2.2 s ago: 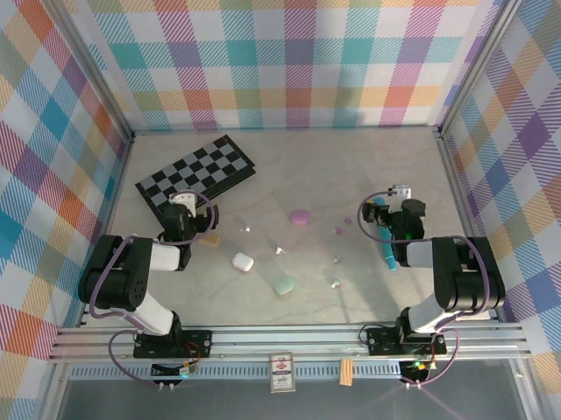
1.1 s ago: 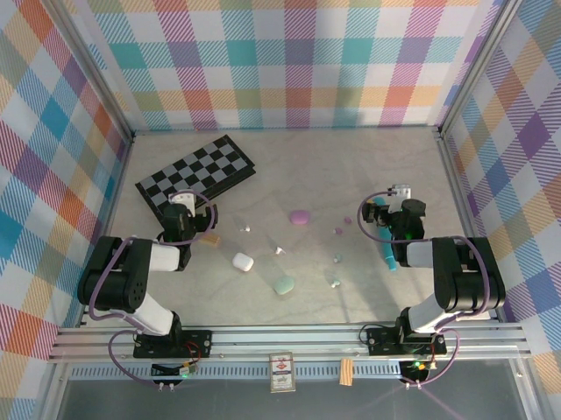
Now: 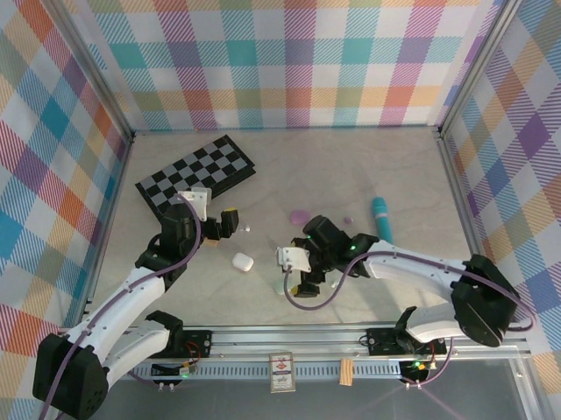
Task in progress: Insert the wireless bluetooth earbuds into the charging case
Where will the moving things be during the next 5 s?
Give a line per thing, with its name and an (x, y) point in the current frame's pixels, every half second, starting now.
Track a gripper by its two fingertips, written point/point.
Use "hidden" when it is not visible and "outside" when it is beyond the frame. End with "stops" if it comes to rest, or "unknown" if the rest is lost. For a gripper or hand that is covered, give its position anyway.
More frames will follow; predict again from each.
mint green charging case: (284, 285) (284, 285) (284, 285) (284, 279) (289, 260) (293, 241) (292, 232) stops
robot's left gripper: (202, 206)/(232, 210) (199, 208)/(230, 211) (199, 211)/(229, 213) (199, 212)/(229, 215) (217, 215)/(246, 225) (266, 224)/(279, 254) (282, 227)/(288, 248) (285, 229)/(289, 245) (286, 230)/(290, 243) stops
robot's right gripper: (293, 288)/(292, 254) (294, 296)/(289, 270) (290, 294)/(286, 276) (288, 290)/(285, 278) (291, 263)/(292, 250) (301, 242)/(302, 230) (296, 242)/(296, 230) (292, 240)/(292, 229) (293, 241)/(293, 230) stops

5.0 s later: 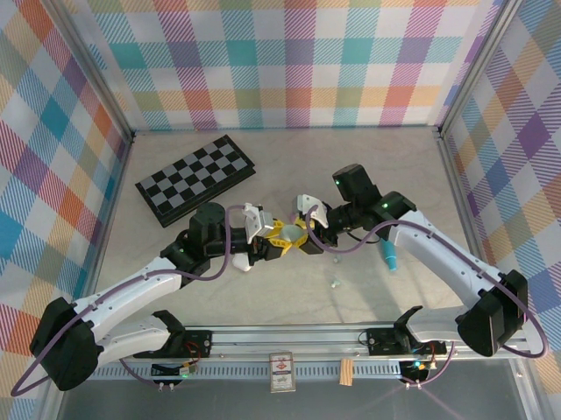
robot's right gripper: (294, 246)/(294, 229) (299, 242)/(299, 223) (300, 238)/(302, 217) (301, 225)/(309, 198) (304, 233)/(312, 196) (301, 237)/(307, 202) (301, 237)/(308, 202) (303, 234)/(312, 200) (304, 227)/(315, 194) (304, 217)/(317, 186) (301, 216)/(309, 192)

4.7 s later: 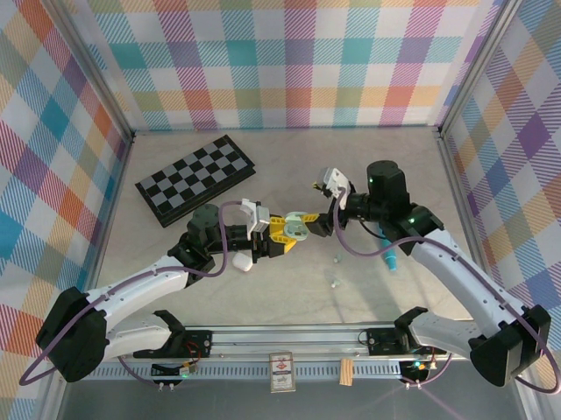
mint green charging case: (296, 227) (296, 226) (297, 223) (298, 218) stops
robot's left gripper: (294, 229)/(295, 239) (294, 230)/(295, 240) (294, 229)/(295, 240) (293, 223)/(296, 238) (291, 214)/(299, 243) (295, 215)/(300, 238) (296, 219)/(300, 237) (297, 220)/(301, 236) (297, 217)/(301, 233) (299, 216)/(302, 228) (300, 217)/(302, 229)
robot's right gripper: (302, 216)/(314, 187) (301, 219)/(305, 202) (301, 215)/(301, 213) (301, 210)/(302, 208) (306, 203)/(307, 201) (304, 204)/(304, 203) (301, 208)/(302, 206) (301, 210)/(302, 208) (301, 207)/(301, 205) stops

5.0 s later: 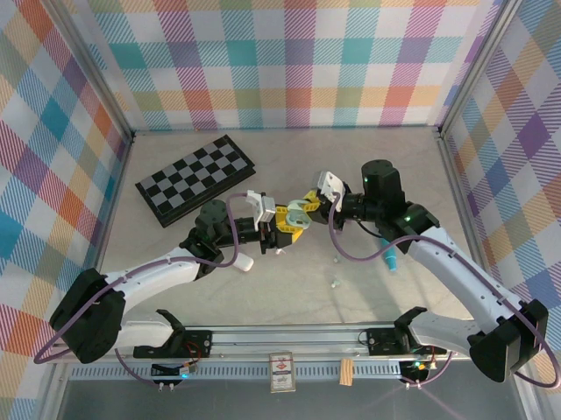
mint green charging case: (298, 214) (288, 208) (277, 201) (275, 199) (274, 200) (274, 201) (273, 201) (273, 200) (268, 195) (240, 174) (231, 167)
mint green earbud: (337, 259) (337, 259) (337, 259) (337, 259) (337, 259) (336, 259) (331, 259) (324, 259) (325, 257) hidden hidden
robot's left gripper: (300, 218)/(302, 229) (294, 217)/(297, 229) (277, 203)/(281, 214) (274, 201)/(278, 212) (275, 203)/(279, 213) (275, 203)/(278, 214) (275, 203)/(278, 214) (275, 203)/(278, 214) (269, 198)/(273, 208) (241, 176)/(247, 184) (231, 171)/(238, 178)
robot's right gripper: (302, 208)/(304, 201) (303, 219)/(313, 187) (317, 224)/(338, 196) (327, 236)/(351, 233) (326, 251)/(345, 258) (327, 249)/(343, 257) (323, 249)/(336, 255) (321, 250)/(332, 256) (323, 248)/(335, 250) (319, 254)/(333, 249) (316, 259)/(327, 251)

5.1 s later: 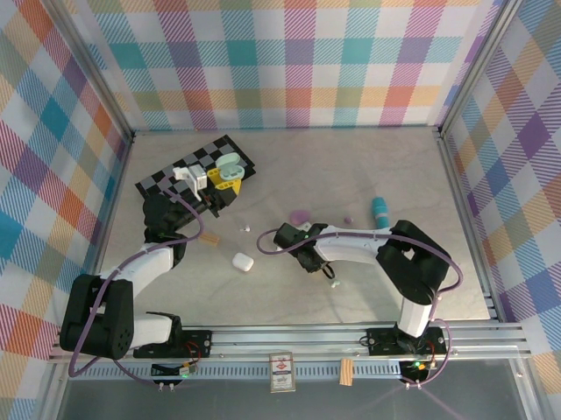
mint green charging case: (230, 166) (231, 167) (231, 167) (234, 170) (245, 177) (263, 186) (284, 195) (288, 199) (288, 199) (288, 199) (284, 194)
robot's left gripper: (231, 171)/(238, 178) (232, 171)/(238, 179) (232, 171)/(238, 179) (233, 172)/(239, 180) (243, 177)/(248, 186) (267, 192)/(270, 201) (286, 199)/(288, 209) (291, 204)/(292, 214) (290, 204)/(291, 214) (290, 204)/(291, 214) (288, 199)/(289, 210)
robot's right gripper: (317, 259)/(328, 252) (324, 258)/(332, 253) (324, 256)/(330, 252) (326, 253)/(331, 250) (328, 240)/(334, 240) (321, 227)/(327, 228) (306, 211)/(310, 210) (294, 203)/(298, 201) (293, 204)/(297, 202) (293, 205)/(298, 202) (299, 213)/(311, 204)

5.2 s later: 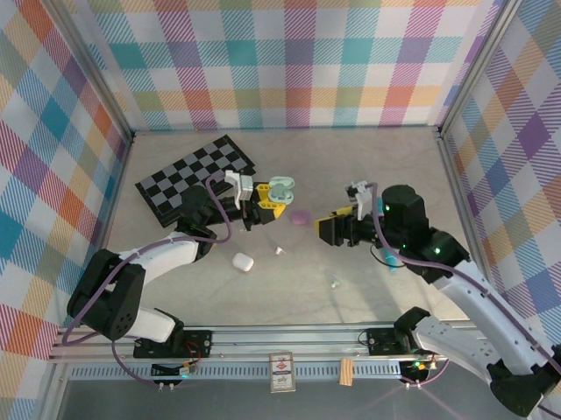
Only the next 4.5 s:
mint green charging case: (280, 190) (276, 190) (276, 191) (276, 191) (275, 192) (262, 183) (253, 176) stops
mint green earbud: (286, 196) (281, 196) (281, 197) (281, 197) (280, 198) (268, 189) (259, 181) stops
robot's left gripper: (282, 193)/(284, 203) (277, 192)/(280, 203) (277, 193)/(279, 203) (276, 194)/(279, 204) (276, 194)/(278, 205) (262, 186)/(266, 196) (253, 179)/(258, 188) stops
robot's right gripper: (316, 223)/(330, 215) (334, 266)/(352, 273) (329, 278)/(343, 289) (326, 277)/(338, 286) (325, 267)/(337, 273) (324, 272)/(341, 270) (326, 281)/(337, 274) (331, 282)/(340, 277) (334, 281)/(340, 277) (336, 279)/(340, 276)

